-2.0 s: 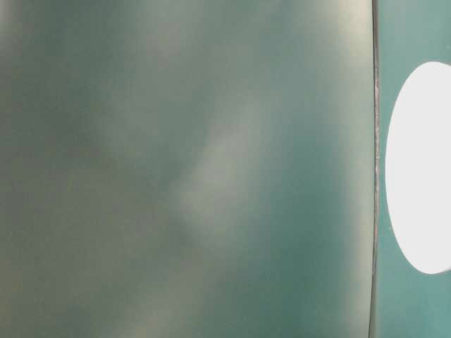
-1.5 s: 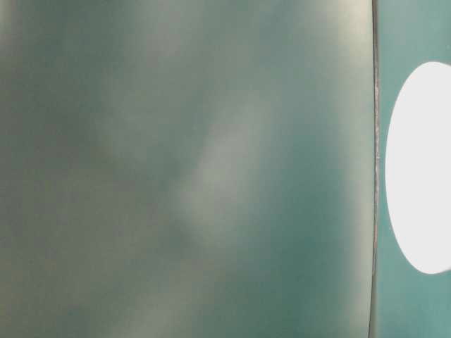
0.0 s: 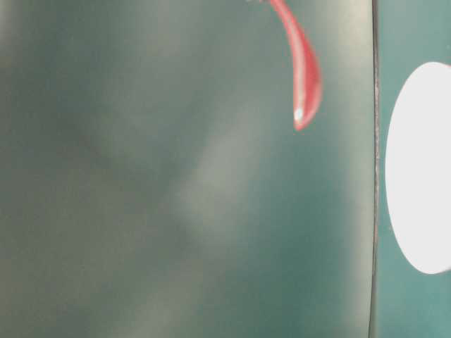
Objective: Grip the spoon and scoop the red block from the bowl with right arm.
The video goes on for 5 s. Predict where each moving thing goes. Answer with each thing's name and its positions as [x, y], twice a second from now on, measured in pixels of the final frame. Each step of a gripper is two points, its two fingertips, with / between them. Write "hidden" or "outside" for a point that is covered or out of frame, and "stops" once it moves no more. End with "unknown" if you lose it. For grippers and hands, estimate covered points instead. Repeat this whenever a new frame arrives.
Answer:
red plastic spoon: [302, 60] [345, 75] [384, 93] [408, 92] [423, 98] [425, 127] [421, 163] [417, 178] [412, 180] [417, 177] [419, 170]
small red-orange block: hidden hidden hidden hidden hidden hidden [450, 239] [448, 239] [443, 244] [446, 241] [440, 230]
black robot gripper: outside outside [332, 64]/[334, 56] [356, 76]/[359, 68] [382, 86]/[384, 79] [389, 116]/[391, 109] [380, 148]/[382, 141] [370, 159]/[373, 152] [362, 158]/[365, 152] [372, 155]/[375, 150] [376, 143]/[380, 137]

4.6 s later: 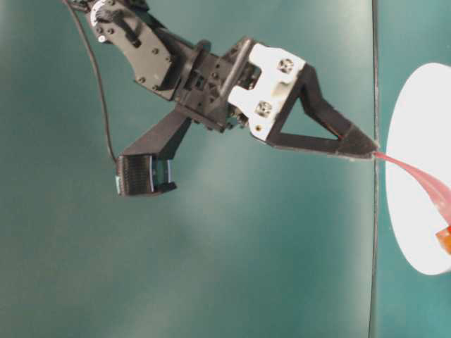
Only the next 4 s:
red plastic spoon: [419, 176] [419, 169] [387, 165] [362, 150] [339, 135] [307, 139] [290, 142] [277, 142] [273, 142]
small red-orange block: [447, 240] [439, 228] [397, 217] [363, 199] [335, 184] [304, 188] [288, 189] [275, 189] [271, 189]
black robot gripper: [374, 155]/[378, 149] [376, 140]/[381, 134] [356, 130]/[360, 125] [338, 108]/[343, 104] [313, 87]/[319, 83] [280, 90]/[285, 85] [263, 93]/[268, 90] [250, 94]/[255, 91] [246, 94]/[252, 90]

